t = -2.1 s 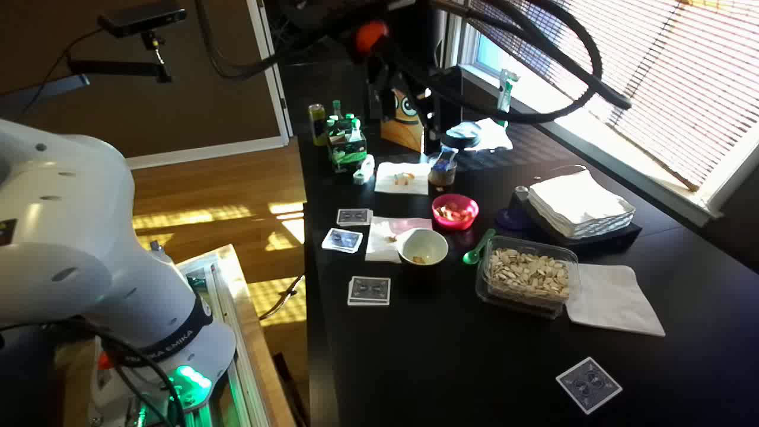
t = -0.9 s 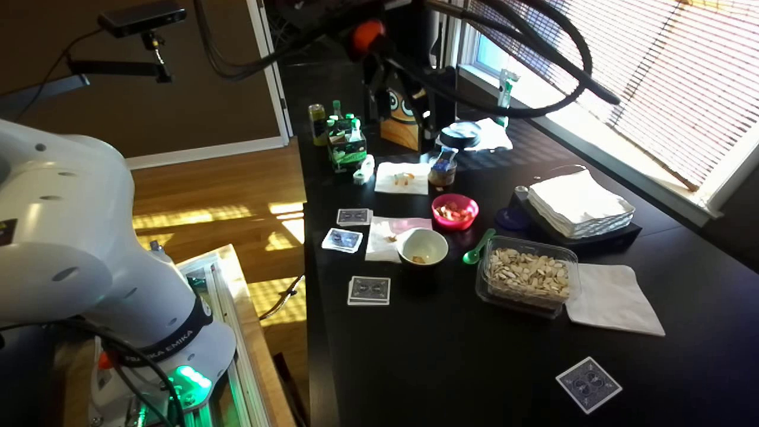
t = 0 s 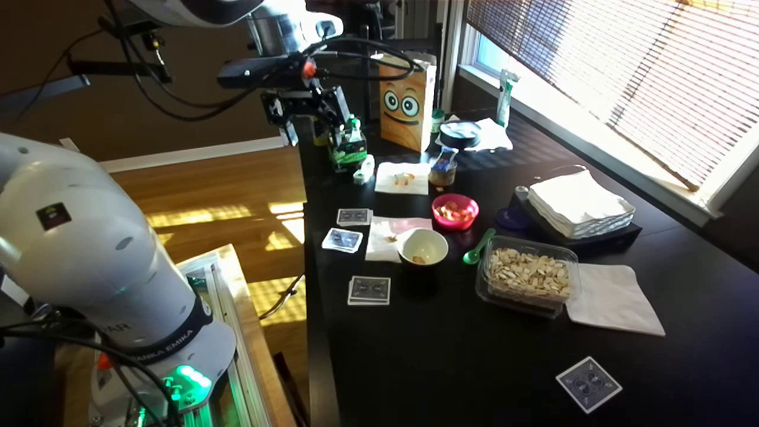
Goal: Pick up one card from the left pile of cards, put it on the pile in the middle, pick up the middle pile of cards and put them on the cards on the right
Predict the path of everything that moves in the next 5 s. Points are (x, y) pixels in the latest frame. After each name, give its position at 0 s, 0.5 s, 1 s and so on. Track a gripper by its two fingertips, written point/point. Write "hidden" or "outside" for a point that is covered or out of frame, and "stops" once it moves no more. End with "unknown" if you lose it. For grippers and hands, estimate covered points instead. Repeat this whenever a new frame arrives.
gripper: (339, 143)/(299, 142) (334, 147)/(296, 155) (336, 151)/(299, 158) (330, 159)/(294, 165) (341, 161)/(309, 171) (351, 172)/(319, 176) (348, 184)/(318, 181) (347, 186)/(318, 182) (347, 195)/(325, 185) (354, 206)/(339, 191) (351, 215)/(343, 198)

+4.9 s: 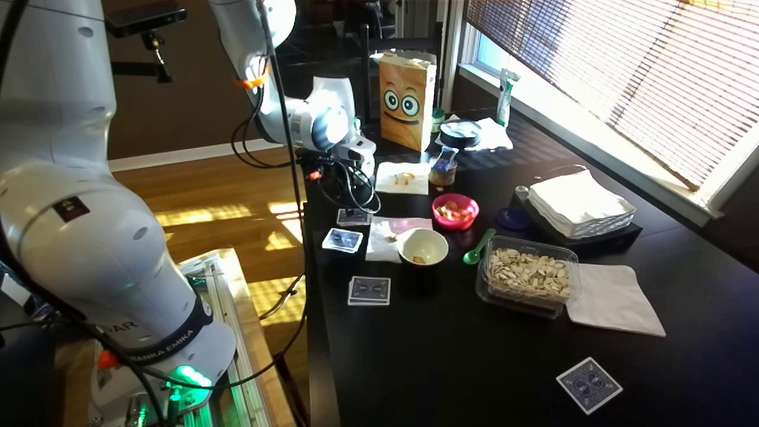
gripper: (351, 214)/(342, 197) (354, 220)/(350, 201) (356, 224)/(353, 206) (357, 225)/(355, 208) (359, 220)/(357, 208) (361, 215)/(360, 210) (362, 221)/(360, 207) stops

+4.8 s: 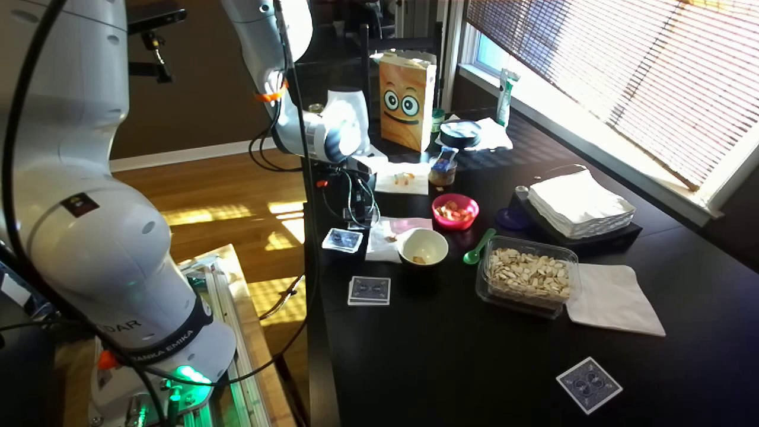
blue-backed playing card: (359, 216) (361, 217) (362, 217) (363, 217) (358, 214) (354, 212) (351, 214) (347, 222) (343, 228) (342, 232) (343, 237)
gripper: (362, 221)/(360, 208) (363, 221)/(361, 208) (365, 220)/(364, 209) (367, 221)/(366, 210) (365, 220)/(363, 210) (357, 217)/(355, 206) (353, 219)/(352, 208) (349, 229)/(348, 216) (341, 235)/(342, 222) (339, 239)/(344, 224) (342, 247)/(349, 228)

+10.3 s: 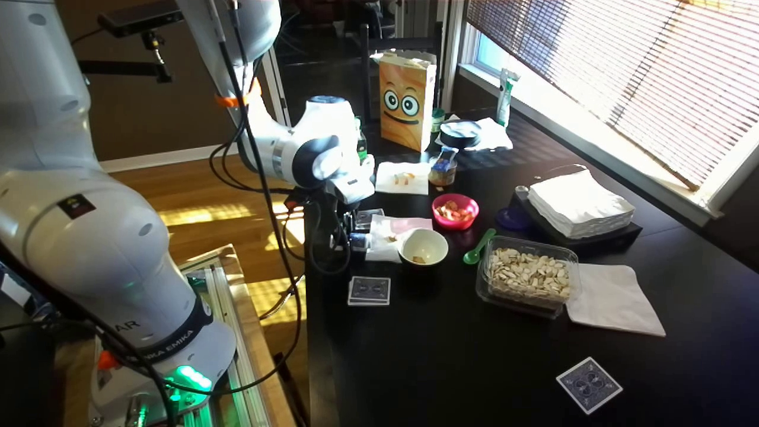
blue-backed playing card: (349, 240) (349, 240) (351, 241) (353, 243) (359, 250) (363, 257) (366, 264) (369, 270) (371, 275) (373, 280) (373, 282)
pile of blue-backed playing cards: (349, 241) (349, 241) (351, 242) (353, 244) (359, 251) (363, 258) (365, 265) (368, 271) (371, 276) (373, 281) (373, 283)
gripper: (349, 250)/(354, 238) (350, 250)/(354, 238) (350, 250)/(354, 238) (353, 253)/(358, 240) (358, 260)/(363, 246) (361, 267)/(366, 253) (362, 274)/(368, 259) (365, 280)/(371, 264) (368, 287)/(374, 270) (370, 292)/(376, 275) (370, 293)/(374, 276)

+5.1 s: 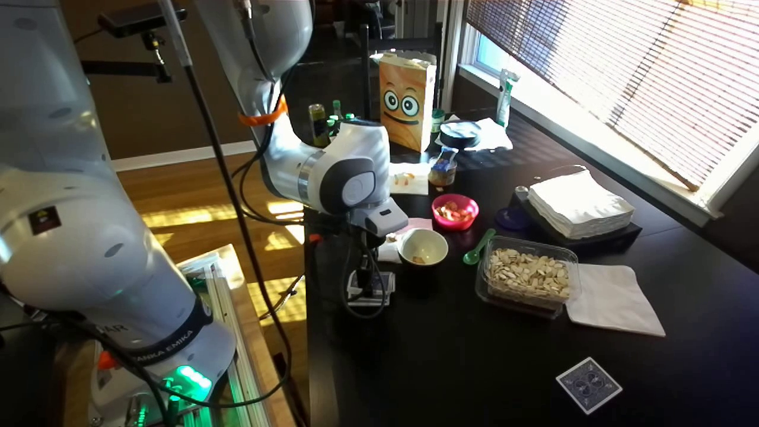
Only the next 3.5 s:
gripper: (369, 294)/(373, 276) (368, 297)/(371, 279) (366, 299)/(372, 273) (366, 298)/(371, 272) (366, 292)/(370, 267) (369, 278)/(372, 254) (369, 259)/(369, 237) (364, 245)/(365, 226)

